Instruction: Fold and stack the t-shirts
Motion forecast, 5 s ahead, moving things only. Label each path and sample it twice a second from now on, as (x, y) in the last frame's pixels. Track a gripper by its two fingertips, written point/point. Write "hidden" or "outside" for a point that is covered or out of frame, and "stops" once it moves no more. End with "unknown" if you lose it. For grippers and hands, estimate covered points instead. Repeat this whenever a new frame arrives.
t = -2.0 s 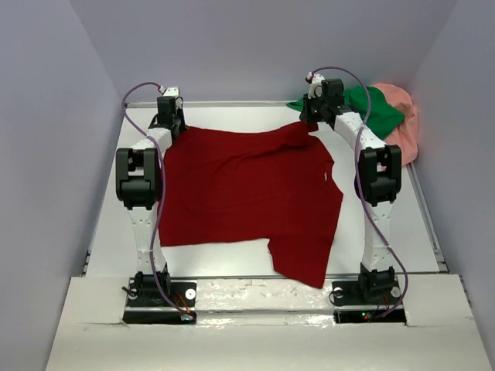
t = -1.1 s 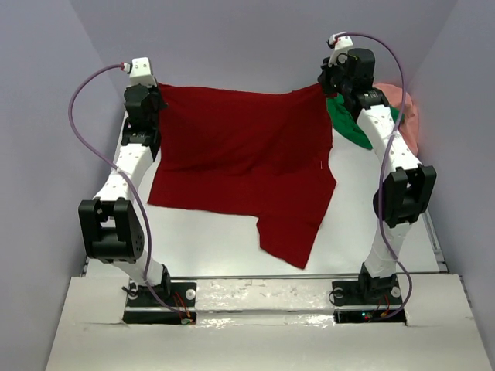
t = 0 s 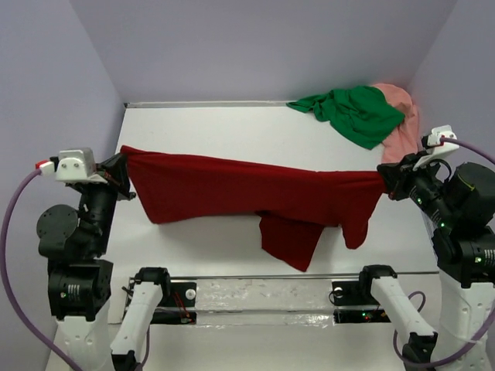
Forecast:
red t-shirt: (261, 197) (261, 148) (254, 137) (247, 135) (241, 175) (237, 225) (252, 181) (260, 161) (265, 162) (268, 165) (270, 168)
robot's left gripper: (124, 150)/(124, 150) (149, 90)/(149, 90) (154, 98)/(154, 98) (143, 78)/(143, 78) (112, 156)/(112, 156) (112, 181)/(112, 181) (159, 112)/(159, 112) (163, 117)/(163, 117) (172, 122)/(172, 122) (167, 139)/(167, 139) (169, 151)/(193, 153)
robot's right gripper: (383, 161)/(383, 161) (335, 68)/(335, 68) (320, 95)/(320, 95) (334, 59)/(334, 59) (363, 146)/(363, 146) (376, 176)/(376, 176) (326, 93)/(326, 93) (308, 97)/(308, 97) (308, 99)/(308, 99) (312, 116)/(312, 116) (305, 115)/(315, 111)

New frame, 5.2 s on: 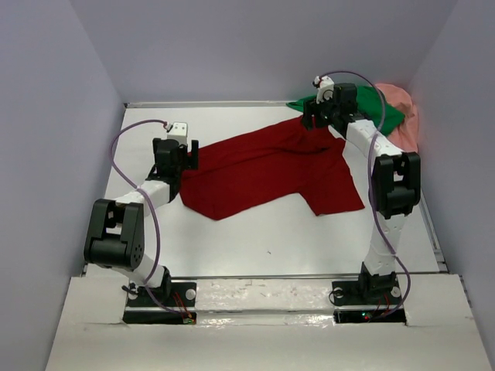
robot's left gripper: (167, 153)/(191, 154) (168, 149)/(192, 151) (177, 157)/(200, 160) (188, 168)/(209, 174) (195, 181)/(213, 187) (199, 199)/(214, 204) (205, 205)/(207, 206) (203, 202)/(203, 202) (193, 200)/(198, 202) (190, 197)/(201, 204) (201, 168)/(211, 172)
robot's right gripper: (301, 121)/(314, 116) (301, 122)/(313, 118) (301, 140)/(311, 137) (307, 146)/(317, 143) (308, 149)/(318, 146) (309, 150)/(319, 147) (310, 149)/(320, 146) (311, 148)/(321, 145) stops

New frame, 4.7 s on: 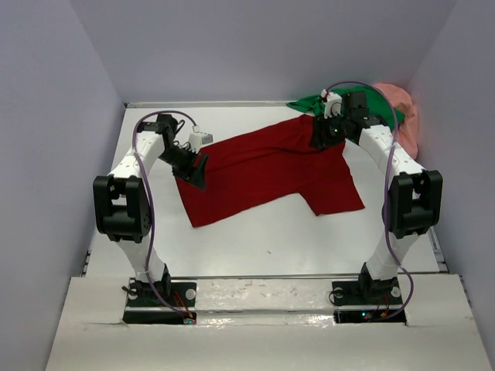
robot's left gripper: (196, 184)/(206, 189) (198, 168)/(210, 171) (195, 180)/(207, 183) (193, 187)/(205, 191) (198, 185)/(210, 188) (200, 157)/(213, 161) (196, 147)/(210, 151) (194, 144)/(209, 148) (195, 144)/(210, 148) (196, 146)/(211, 150) (192, 147)/(209, 150)
robot's right gripper: (310, 145)/(319, 142) (324, 152)/(333, 150) (346, 178)/(357, 177) (349, 193)/(359, 193) (349, 188)/(358, 188) (329, 158)/(337, 157) (330, 125)/(339, 124) (332, 143)/(340, 143) (346, 123)/(354, 122) (342, 149)/(342, 149) (333, 174)/(333, 174)

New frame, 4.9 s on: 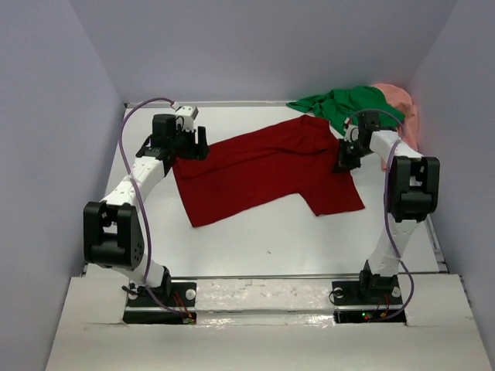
red t-shirt: (268, 170) (268, 171) (266, 174) (264, 188) (264, 191) (266, 190) (268, 189) (267, 189) (267, 190) (266, 192) (270, 194)
robot's right gripper: (333, 171)/(333, 171) (335, 185)/(335, 185) (331, 195)/(331, 195) (310, 226)/(310, 226) (318, 228)/(318, 228) (342, 213)/(342, 213) (321, 202)/(321, 202) (316, 204)/(316, 204) (303, 211)/(303, 211) (299, 212)/(299, 212) (315, 215)/(315, 215)

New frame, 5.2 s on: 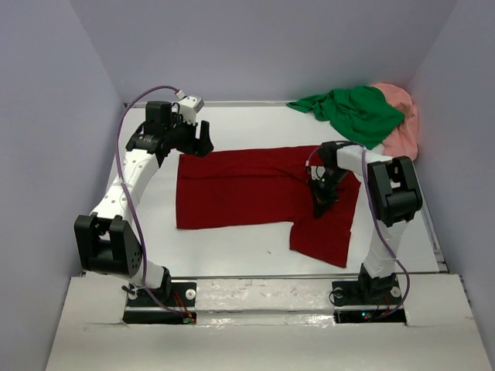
robot's left gripper: (196, 141)/(213, 147) (196, 142)/(214, 149) (197, 144)/(214, 150) (197, 145)/(214, 151) (198, 146)/(215, 151) (198, 146)/(216, 152) (200, 148)/(217, 154) (202, 145)/(218, 151) (202, 147)/(219, 154) (201, 151)/(218, 157) (192, 169)/(209, 174)
robot's right gripper: (318, 217)/(318, 217) (309, 180)/(315, 178) (310, 169)/(315, 167) (315, 164)/(321, 162) (311, 169)/(317, 167) (313, 172)/(313, 172) (316, 176)/(316, 176) (308, 204)/(308, 204) (301, 214)/(308, 213) (303, 173)/(310, 171) (316, 191)/(322, 190)

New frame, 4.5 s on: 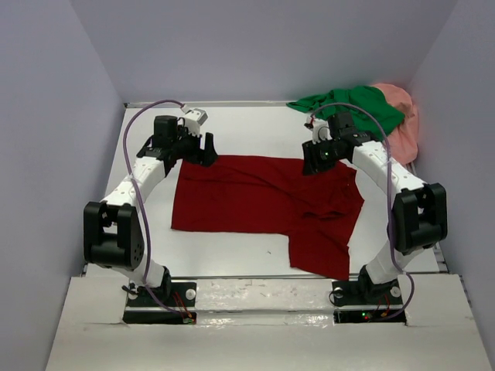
red t-shirt: (272, 204) (272, 204) (272, 204) (272, 204) (271, 200) (269, 196) (267, 194) (265, 193) (264, 192) (266, 183) (270, 175)
robot's left gripper: (201, 151)/(218, 157) (192, 169)/(209, 174) (204, 166)/(204, 166) (208, 167)/(208, 167) (210, 164)/(210, 164) (211, 155)/(211, 155) (201, 154)/(201, 154) (200, 154)/(200, 154) (199, 154)/(199, 154) (197, 151)/(197, 151) (186, 152)/(187, 152)
robot's right gripper: (303, 173)/(310, 171) (316, 191)/(322, 190) (316, 189)/(316, 189) (305, 185)/(305, 185) (303, 175)/(303, 175) (297, 157)/(297, 157) (303, 159)/(303, 159) (305, 173)/(305, 173) (303, 170)/(303, 170) (297, 148)/(297, 148) (301, 146)/(301, 146)

